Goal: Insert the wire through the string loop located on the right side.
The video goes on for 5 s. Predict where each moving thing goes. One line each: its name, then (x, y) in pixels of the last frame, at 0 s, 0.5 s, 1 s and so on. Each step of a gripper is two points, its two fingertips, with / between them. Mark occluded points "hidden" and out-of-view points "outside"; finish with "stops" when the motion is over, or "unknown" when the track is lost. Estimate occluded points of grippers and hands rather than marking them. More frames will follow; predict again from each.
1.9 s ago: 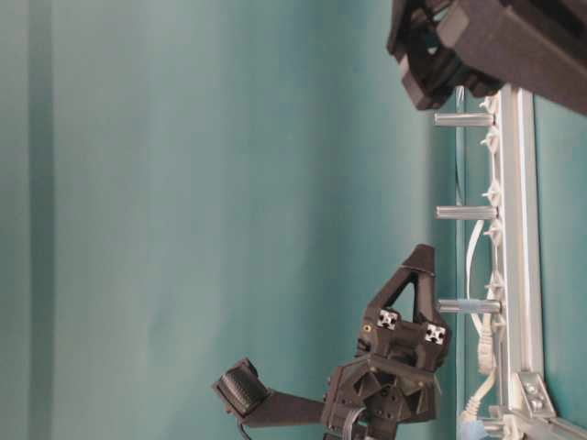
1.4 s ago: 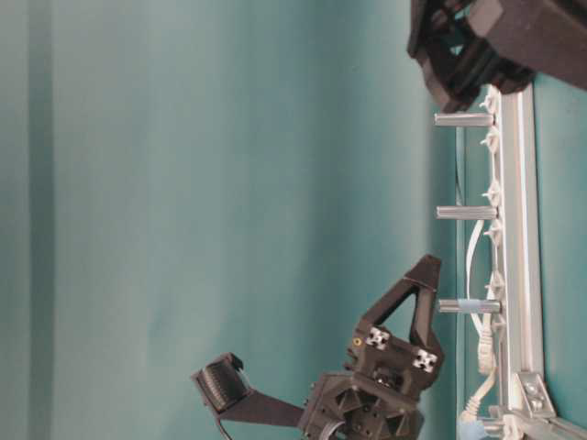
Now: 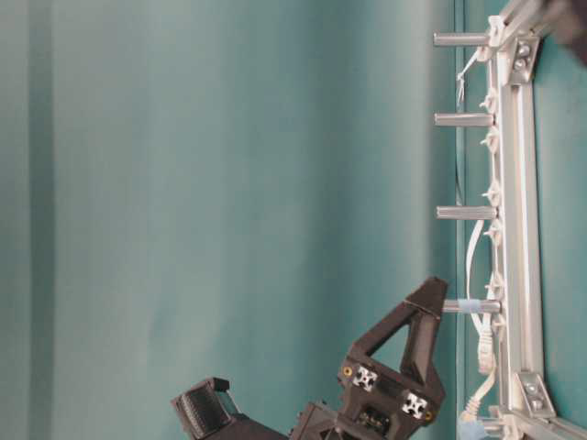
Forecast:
robot's left gripper: (416, 297)/(430, 281) (417, 297)/(430, 281) (417, 296)/(431, 281) (420, 295)/(434, 280) (421, 294)/(435, 280) (423, 294)/(436, 280) (433, 298)/(446, 284) (435, 300)/(448, 286) (440, 302)/(454, 288) (463, 323)/(482, 312) (482, 337)/(505, 328)

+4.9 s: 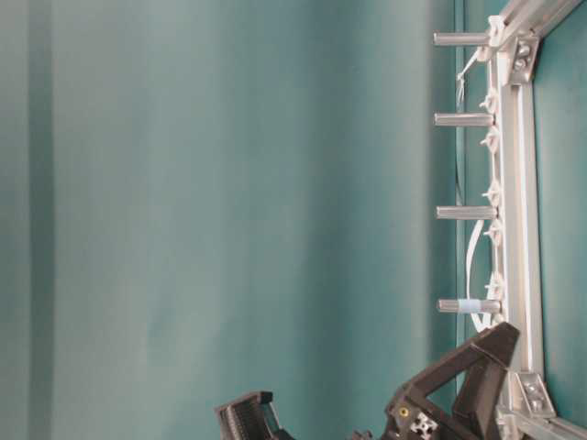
robot's left gripper: (478, 334)/(500, 325) (488, 341)/(512, 332) stops

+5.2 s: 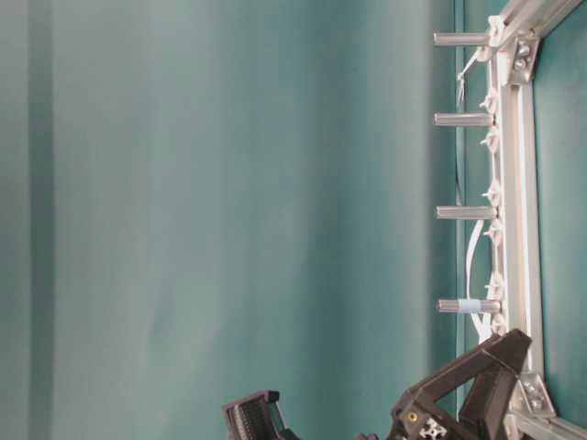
robot's left gripper: (490, 341)/(515, 333) (490, 340)/(514, 333) (516, 332)/(552, 339) (523, 329)/(562, 341) outside outside outside outside outside outside outside

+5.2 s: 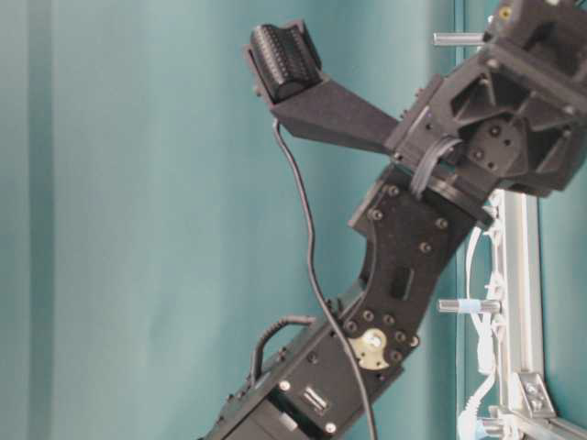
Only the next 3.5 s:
robot's left gripper: outside outside outside (580, 375)/outside outside outside outside outside

